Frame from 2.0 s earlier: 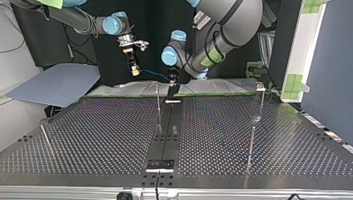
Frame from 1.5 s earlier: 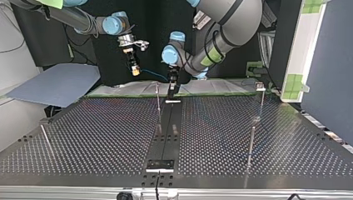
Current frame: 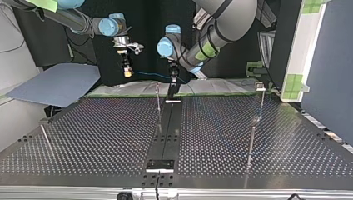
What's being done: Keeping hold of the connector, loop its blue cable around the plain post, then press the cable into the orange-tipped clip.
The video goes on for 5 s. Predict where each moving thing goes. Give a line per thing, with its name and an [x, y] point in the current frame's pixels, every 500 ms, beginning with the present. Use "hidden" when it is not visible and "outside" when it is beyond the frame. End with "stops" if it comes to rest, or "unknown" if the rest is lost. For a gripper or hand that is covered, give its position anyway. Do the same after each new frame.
robot's left gripper: [174, 82] [173, 82] [171, 82] [168, 86] [168, 88] [170, 91] [174, 97] stops
robot's right gripper: [129, 74] [128, 73] [125, 77] [123, 80] [122, 81] [120, 83] [118, 88] stops

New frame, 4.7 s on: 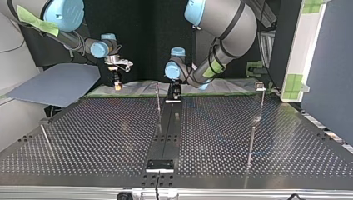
blue cable with connector: [207, 115] [208, 115] [208, 114] [210, 113] [211, 111] [213, 110] [213, 110] [210, 116] [212, 117] stops
robot's left gripper: [176, 98] [176, 98] [178, 94] [178, 88] [182, 86] [184, 78] [181, 77] [177, 72] [178, 72] [181, 75] [184, 76]
robot's right gripper: [119, 87] [118, 87] [118, 86] [119, 85] [120, 84] [123, 81] [122, 81] [123, 81] [128, 81] [144, 71] [148, 72]

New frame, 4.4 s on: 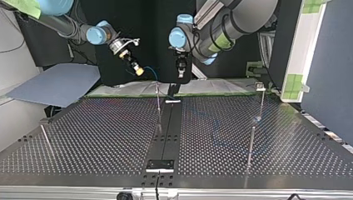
robot's left gripper: [181, 74] [184, 76] [186, 78] [182, 81] [178, 81] [177, 80] [180, 79] [180, 79] [178, 79] [171, 79] [165, 78]
robot's right gripper: [141, 72] [149, 72] [146, 78] [147, 80] [135, 79] [131, 77] [143, 68] [128, 72] [117, 77] [113, 76] [113, 76]

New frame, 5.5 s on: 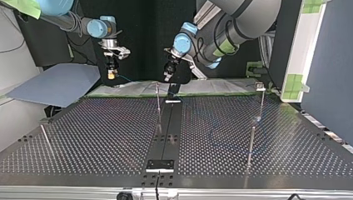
robot's left gripper: [166, 78] [170, 76] [176, 73] [182, 71] [186, 63] stops

